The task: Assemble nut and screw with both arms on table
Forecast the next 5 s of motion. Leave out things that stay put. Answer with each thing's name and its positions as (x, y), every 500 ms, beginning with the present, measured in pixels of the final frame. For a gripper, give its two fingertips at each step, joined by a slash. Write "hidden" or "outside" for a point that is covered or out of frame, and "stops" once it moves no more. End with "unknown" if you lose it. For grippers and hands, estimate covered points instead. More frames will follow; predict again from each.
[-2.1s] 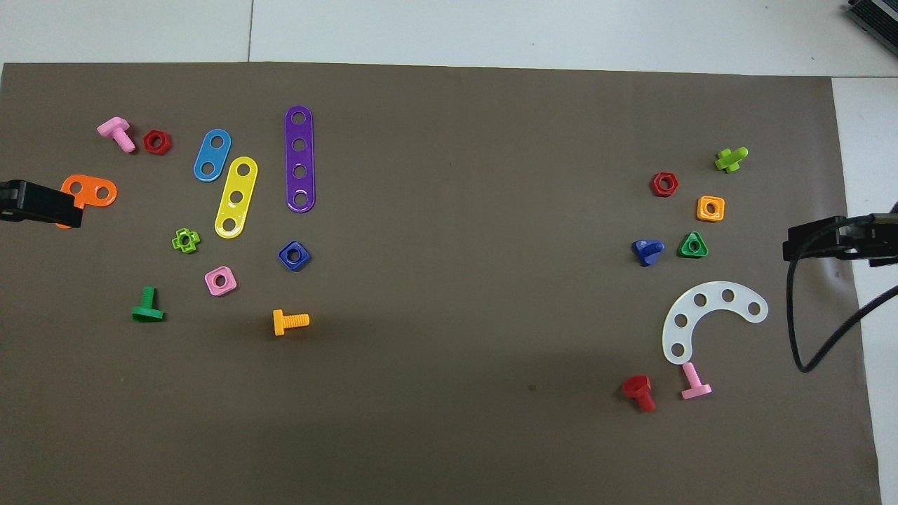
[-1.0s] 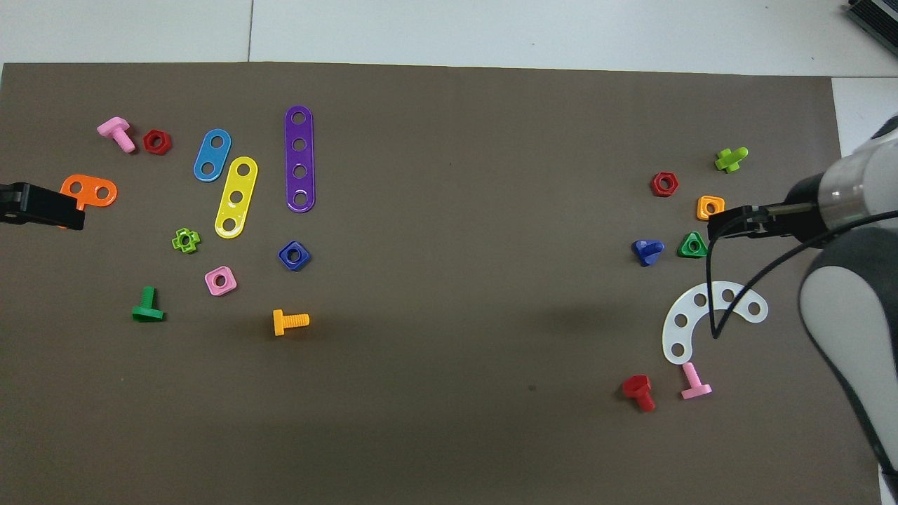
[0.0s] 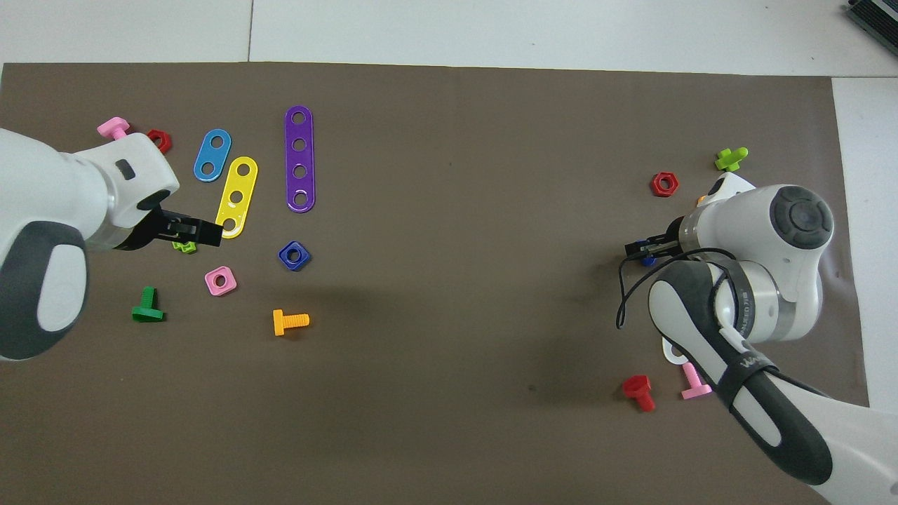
blue triangular-head screw: (647, 251) (647, 251) (647, 251) (646, 250) (646, 248) (595, 224) (491, 237) hidden hidden (455, 251) (455, 251)
blue square nut: (293, 255) (293, 255) (293, 255) hidden hidden hidden hidden hidden (293, 254) (320, 242) (403, 250)
robot's left gripper: (209, 233)/(150, 223) (260, 241)/(218, 218) (295, 256)/(261, 230) (303, 262)/(272, 235) (309, 268)/(280, 241) (307, 270)/(281, 242) (306, 273)/(282, 247) (301, 266)/(285, 249) (295, 259)/(274, 249) (328, 240)/(303, 242) (423, 250)/(399, 257)
robot's right gripper: (672, 241)/(632, 250) (664, 242)/(638, 248) (659, 245)/(641, 249) (658, 243)/(641, 247) (654, 241)/(645, 243) (615, 210)/(604, 210) (494, 227)/(483, 226) (463, 246)/(453, 246) (463, 249)/(447, 248) (526, 215)/(472, 207) (656, 191)/(594, 182)

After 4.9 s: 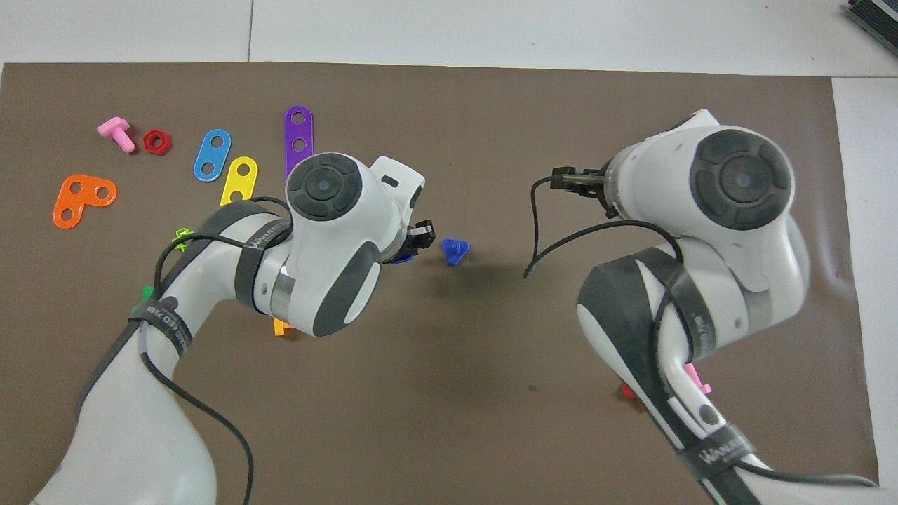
blue square nut: (403, 250) hidden hidden hidden hidden (457, 258) stops
robot's left gripper: (410, 246)/(386, 254) (463, 243)/(440, 252) (471, 240)/(448, 249) (467, 244)/(444, 253) (469, 253)/(445, 262) (459, 225)/(411, 243) (305, 197)/(246, 202) (189, 232)/(131, 228) (136, 244)/(67, 241) (83, 237)/(1, 235) (85, 235)/(3, 234)
robot's right gripper: (633, 191)/(572, 182) (776, 215)/(705, 202) outside/(815, 216) (885, 239)/(802, 229) (874, 243)/(793, 236) (872, 244)/(791, 237) stops

